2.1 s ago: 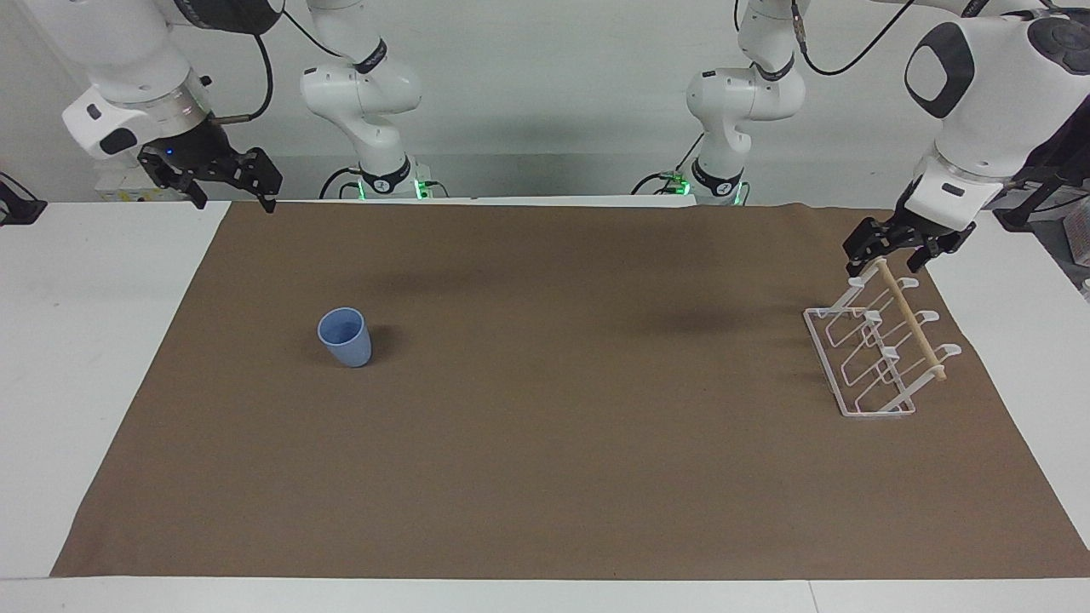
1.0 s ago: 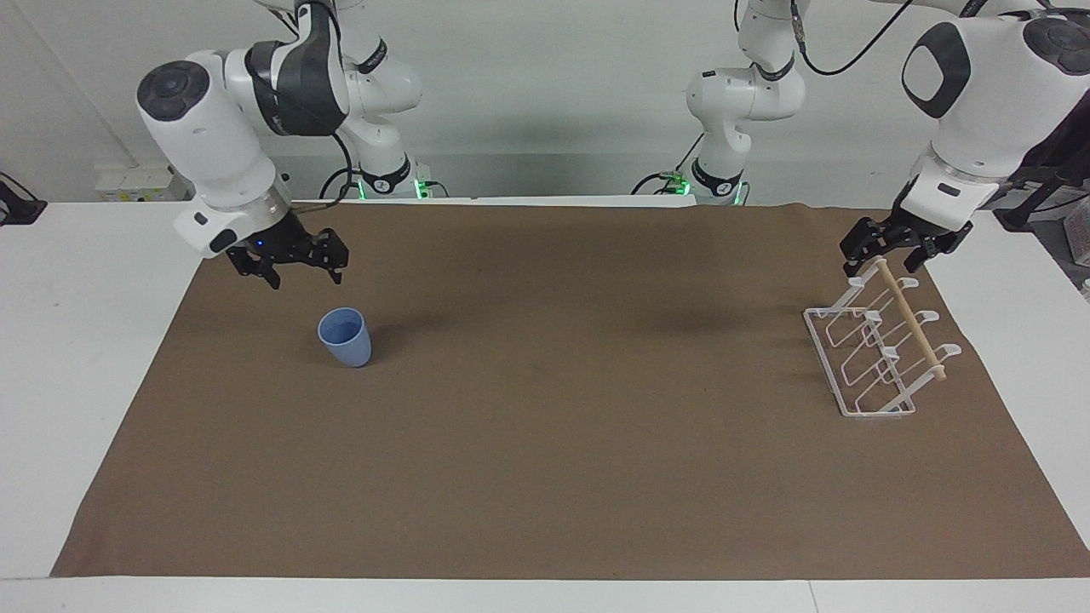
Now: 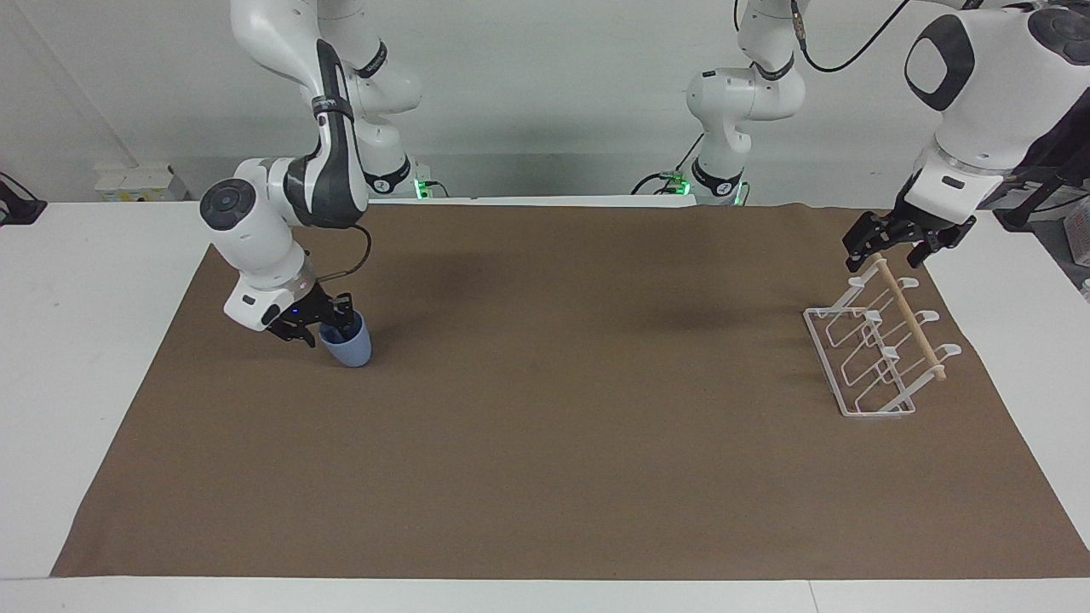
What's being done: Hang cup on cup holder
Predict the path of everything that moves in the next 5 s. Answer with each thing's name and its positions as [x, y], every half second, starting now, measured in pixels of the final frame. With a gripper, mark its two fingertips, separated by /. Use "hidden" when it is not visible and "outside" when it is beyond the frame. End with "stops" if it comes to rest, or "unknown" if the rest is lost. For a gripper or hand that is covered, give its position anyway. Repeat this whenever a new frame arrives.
blue cup: [344, 337] [352, 335] [408, 308] [528, 270] [614, 238] [655, 225] stops
robot's left gripper: [854, 269]/[912, 265] [853, 269]/[910, 265] [854, 269]/[912, 265] [853, 269]/[911, 265] [853, 269]/[910, 265] [848, 258]/[904, 253] [775, 255]/[815, 237] [716, 268]/[720, 232] [714, 264]/[709, 224] [695, 254]/[689, 212] [680, 261]/[673, 220]
robot's right gripper: [314, 344]/[347, 335] [330, 339]/[333, 338] [385, 316]/[388, 315] [513, 280]/[515, 279] [591, 243]/[592, 242] [644, 228]/[645, 228] stops

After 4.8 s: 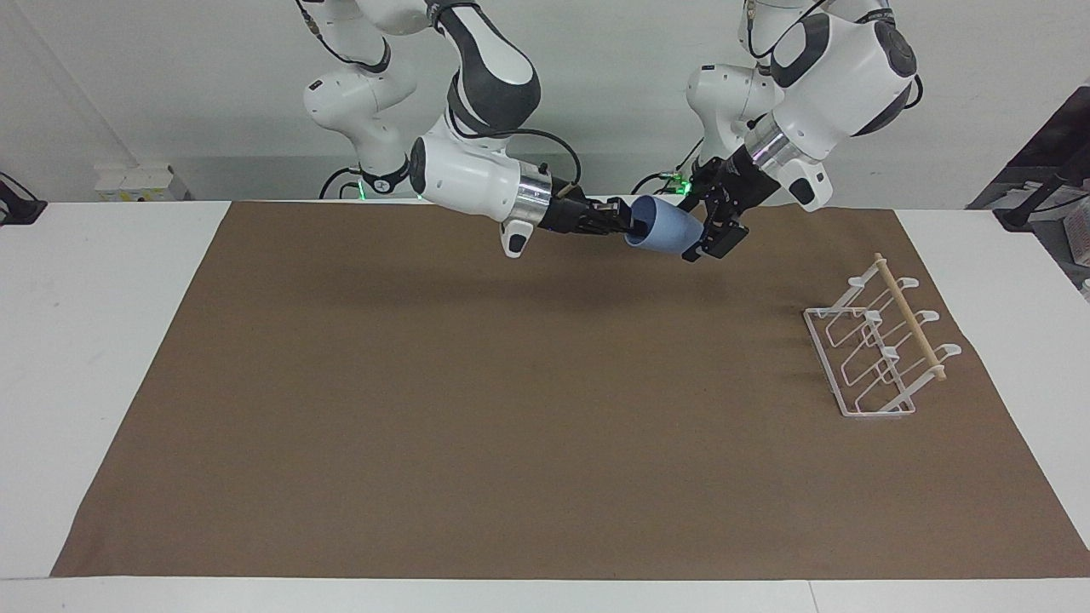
blue cup: [664, 225] [659, 227] [657, 228] [675, 238] [744, 256] [871, 271] [922, 310] [923, 339] [915, 346] [899, 356] [872, 368]
robot's left gripper: [687, 258]/[679, 216] [673, 259]/[664, 223] [672, 258]/[664, 224] [687, 264]/[676, 231] [751, 279]/[741, 247] [897, 285]/[883, 253] [949, 332]/[942, 294] [940, 362]/[939, 323] [934, 366]/[932, 326] [919, 375]/[917, 337] [906, 379]/[904, 331]
robot's right gripper: [642, 230]/[644, 230] [640, 233]/[642, 233] [639, 234]/[641, 233] [597, 245]/[616, 237] [495, 265]/[535, 250] [356, 272]/[412, 270] [234, 207]/[296, 216] [241, 212]/[304, 218] stops

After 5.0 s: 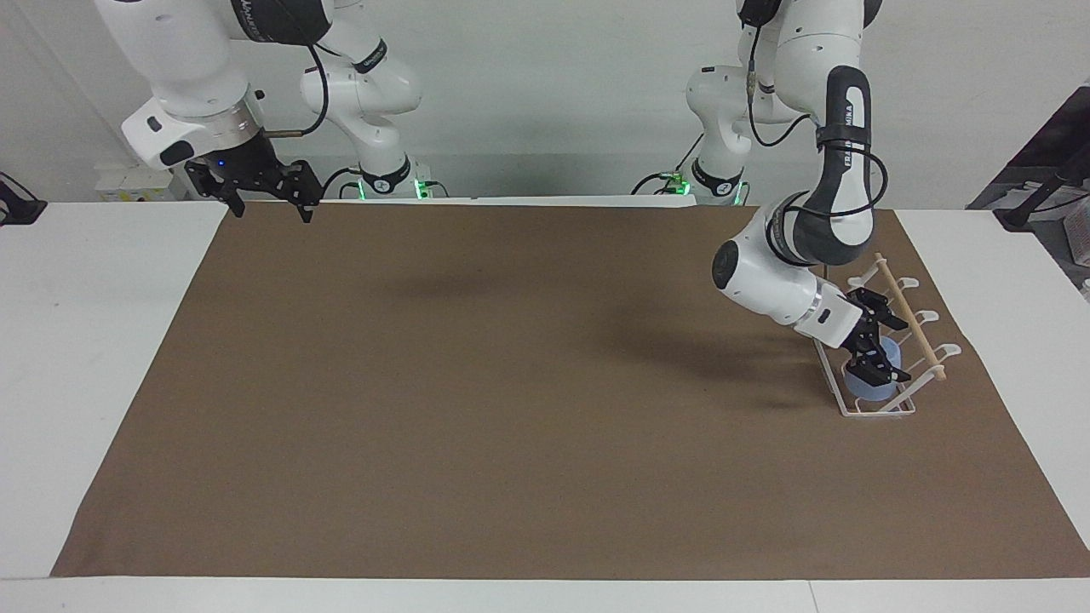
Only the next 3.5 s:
robot's left gripper: [907, 379]/[905, 331] [894, 370]/[896, 321] [898, 360]/[905, 309] [853, 322]/[880, 281] [831, 285]/[885, 267] [855, 265]/[912, 258] [862, 259]/[920, 253] [859, 255]/[918, 249]

